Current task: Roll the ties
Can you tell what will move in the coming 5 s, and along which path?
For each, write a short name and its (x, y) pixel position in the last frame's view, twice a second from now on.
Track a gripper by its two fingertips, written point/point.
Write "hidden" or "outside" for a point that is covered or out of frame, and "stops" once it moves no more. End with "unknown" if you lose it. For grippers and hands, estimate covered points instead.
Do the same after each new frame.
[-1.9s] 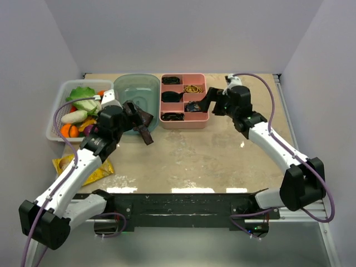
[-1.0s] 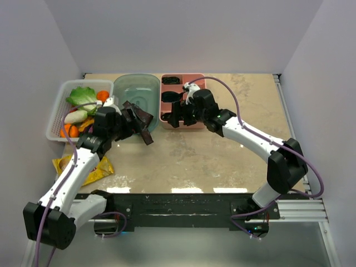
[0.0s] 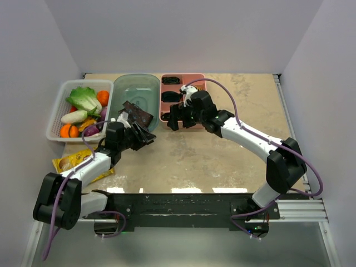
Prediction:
dark brown patterned tie: (139, 120) (139, 118) (134, 112) (135, 115) (136, 125) (134, 135) (134, 137) (133, 142) (147, 127) (183, 117) (213, 122)
robot's left gripper: (149, 141)/(155, 136) (152, 132)/(152, 132) (143, 89)/(144, 89) (142, 106)/(142, 106) (136, 122)/(136, 122) (133, 126)/(133, 126) (131, 130)/(131, 131) (130, 135)/(130, 136) (133, 128)/(133, 129) (173, 97)/(172, 97) (200, 111)/(200, 111)
robot's right gripper: (168, 124)/(184, 119) (165, 121)/(180, 116) (150, 117)/(163, 116) (148, 120)/(161, 123) (138, 130)/(150, 135) (142, 137)/(155, 142) (136, 145)/(148, 148) (128, 150)/(134, 152) (133, 141)/(133, 141) (194, 87)/(194, 87) (237, 116)/(237, 116)

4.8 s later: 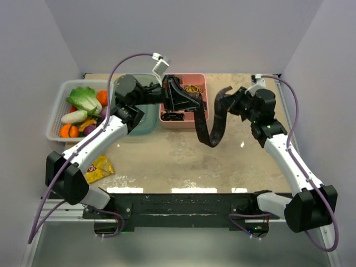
dark brown patterned tie: (213, 119) (214, 126) (214, 133) (211, 138) (208, 142) (205, 142) (199, 144) (197, 145) stops
robot's left gripper: (199, 103)/(199, 104) (198, 119)/(198, 120) (189, 127)/(189, 127) (179, 142)/(179, 142) (170, 149)/(170, 149) (158, 160)/(158, 160) (141, 172)/(142, 173) (129, 167)/(133, 168) (113, 154)/(132, 156) (131, 138)/(149, 139) (146, 127)/(163, 128)
robot's right gripper: (221, 99)/(221, 99) (237, 121)/(237, 121) (233, 114)/(233, 114) (229, 126)/(230, 127) (230, 127)/(243, 134) (230, 130)/(245, 138) (218, 133)/(235, 137) (217, 125)/(234, 129) (228, 119)/(245, 124) (233, 115)/(249, 120) (236, 119)/(246, 123)

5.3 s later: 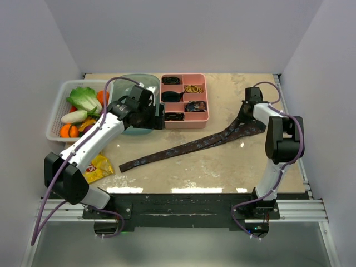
dark brown patterned tie: (196, 145) (197, 144) (199, 143) (199, 143) (199, 143) (199, 143) (199, 143) (207, 140) (217, 137) stops
robot's left gripper: (148, 126)/(164, 127) (149, 125)/(165, 127) (150, 126)/(166, 127) (151, 127)/(167, 128) (151, 129)/(166, 130) (153, 132)/(168, 133) (152, 135)/(165, 134) (153, 135)/(166, 134) (153, 137)/(159, 136) (149, 148)/(149, 148) (149, 149)/(149, 149)
robot's right gripper: (240, 121)/(241, 121) (243, 115)/(243, 115) (254, 118)/(254, 118) (257, 122)/(257, 122) (252, 119)/(264, 127) (211, 122)/(226, 122) (204, 140)/(206, 140) (210, 139)/(210, 139) (225, 137)/(225, 137) stops

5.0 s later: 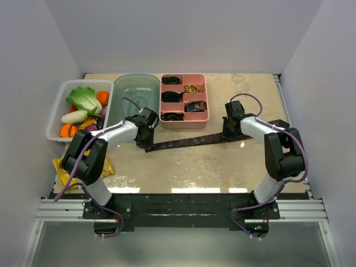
dark brown patterned tie: (217, 137) (217, 140) (217, 140) (217, 140) (216, 143) (215, 147) (214, 147) (213, 145) stops
robot's left gripper: (149, 149)/(149, 149) (147, 142)/(149, 142) (145, 133)/(160, 131) (147, 132)/(160, 130) (147, 135)/(159, 133) (143, 138)/(156, 135) (141, 137)/(154, 135) (139, 146)/(152, 143) (134, 153)/(147, 148) (131, 159)/(140, 152) (135, 158)/(142, 153)
robot's right gripper: (225, 138)/(225, 138) (227, 140)/(227, 140) (200, 138)/(200, 138) (198, 144)/(198, 144) (196, 153)/(196, 153) (191, 150)/(191, 150) (187, 156)/(187, 156) (185, 152)/(185, 152) (183, 146)/(183, 146) (180, 145)/(180, 145) (164, 146)/(164, 146)

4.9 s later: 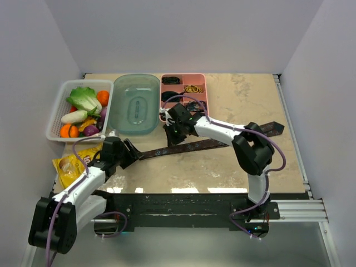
robot's left gripper: (134, 160)/(142, 154) (135, 158)/(142, 153) (135, 157)/(142, 153) (137, 154)/(141, 151) (139, 155)/(142, 153) (140, 153)/(140, 153) (138, 152)/(139, 152) (141, 149)/(142, 149) (147, 147)/(147, 146) (151, 149)/(152, 149) (150, 151)/(151, 151)
robot's right gripper: (168, 146)/(168, 146) (152, 148)/(152, 148) (152, 152)/(152, 152) (152, 152)/(152, 152) (152, 152)/(152, 152) (152, 152)/(152, 152) (151, 153)/(151, 153) (151, 153)/(151, 153) (151, 155)/(151, 155) stops

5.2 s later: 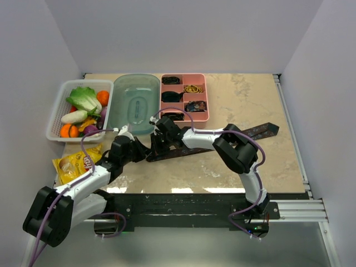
robot's left gripper: (150, 151)/(151, 150) (151, 148)/(151, 148) (151, 150)/(151, 150) (156, 151)/(156, 151) (157, 152)/(160, 150) (159, 150)/(159, 150) (159, 151)/(159, 151) (155, 150)/(159, 148) (143, 154)/(152, 149) (146, 160)/(151, 155) (149, 159)/(152, 156)
robot's right gripper: (150, 156)/(150, 156) (151, 155)/(151, 155) (156, 145)/(156, 145) (163, 150)/(163, 150) (164, 151)/(164, 151) (162, 150)/(162, 150) (161, 153)/(161, 153) stops

